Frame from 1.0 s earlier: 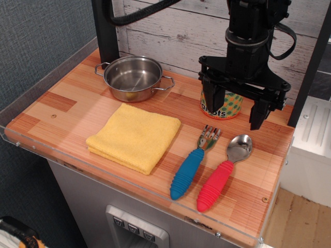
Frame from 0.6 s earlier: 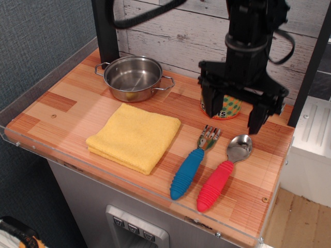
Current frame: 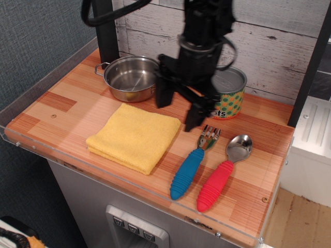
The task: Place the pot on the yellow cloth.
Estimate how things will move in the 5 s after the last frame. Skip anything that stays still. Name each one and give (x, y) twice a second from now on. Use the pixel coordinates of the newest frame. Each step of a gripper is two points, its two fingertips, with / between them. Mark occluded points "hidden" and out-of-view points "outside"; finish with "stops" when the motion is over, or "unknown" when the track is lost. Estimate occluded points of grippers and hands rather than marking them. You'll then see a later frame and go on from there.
steel pot: (133, 79) (133, 79) (133, 79) (133, 79) (133, 79) (124, 78) (119, 79) (117, 93) (114, 109) (123, 110) (125, 112)
folded yellow cloth: (134, 138) (134, 138) (134, 138) (134, 138) (134, 138) (134, 138) (134, 138) (135, 138) (135, 139) (138, 146) (139, 148)
black robot gripper: (162, 107)/(189, 131) (140, 92)/(160, 115) (129, 82)/(145, 104) (128, 86)/(142, 106) (132, 95)/(137, 103) (126, 90)/(130, 97) (125, 87)/(129, 95) (127, 102)/(131, 108) (127, 118)/(132, 123) (140, 124)/(145, 129) (143, 128)/(149, 133)

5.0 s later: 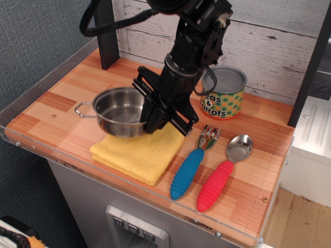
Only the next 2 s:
steel pot: (125, 112) (133, 126) (137, 134) stops
black robot gripper: (143, 128)/(149, 133) (150, 141)/(158, 148) (149, 147)/(163, 157) (136, 126)/(167, 146) (133, 103)/(167, 120)

